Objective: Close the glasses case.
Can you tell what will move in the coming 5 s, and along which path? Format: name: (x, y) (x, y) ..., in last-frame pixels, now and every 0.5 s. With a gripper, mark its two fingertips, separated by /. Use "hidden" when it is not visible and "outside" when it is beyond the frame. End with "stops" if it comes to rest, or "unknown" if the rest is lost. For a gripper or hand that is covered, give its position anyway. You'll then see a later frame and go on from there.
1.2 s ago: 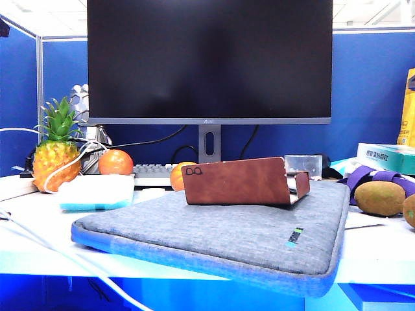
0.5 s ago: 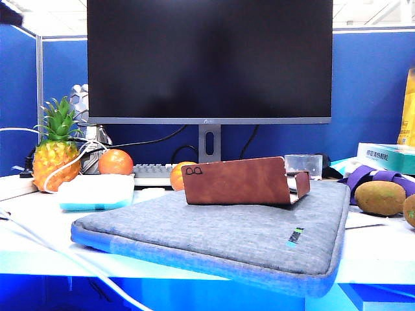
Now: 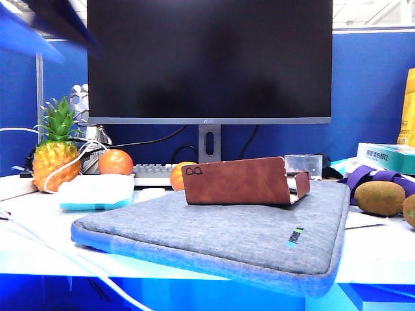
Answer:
robot's left gripper: (58, 52)/(96, 47) (143, 105)/(172, 94) (181, 147)/(211, 139) (199, 167)/(232, 169) (203, 155)/(236, 157) (204, 145)/(236, 149) (187, 134)/(213, 137) (199, 160)/(222, 166) (215, 167)/(240, 176) (225, 141)/(250, 153) (210, 124)/(235, 139)
robot's right gripper: outside (337, 67)/(337, 67) (318, 112)/(318, 112) (309, 171)/(309, 171) (288, 177)/(288, 177) (273, 183)/(273, 183) (275, 184)/(275, 184) (276, 183)/(276, 183) (275, 183)/(275, 183) (276, 186)/(276, 186) (283, 155)/(283, 155)

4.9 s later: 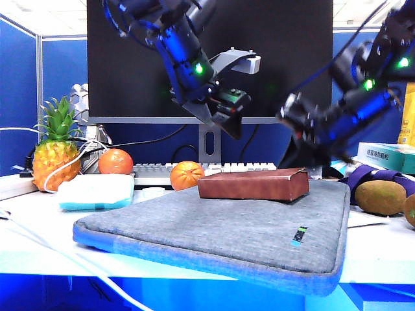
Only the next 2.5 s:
robot's left gripper: (216, 127)/(241, 140) (181, 14)/(210, 21) outside outside outside outside
robot's right gripper: (278, 169)/(278, 169) (302, 69)/(302, 69) outside outside (391, 14)/(391, 14) (393, 58)/(393, 58)

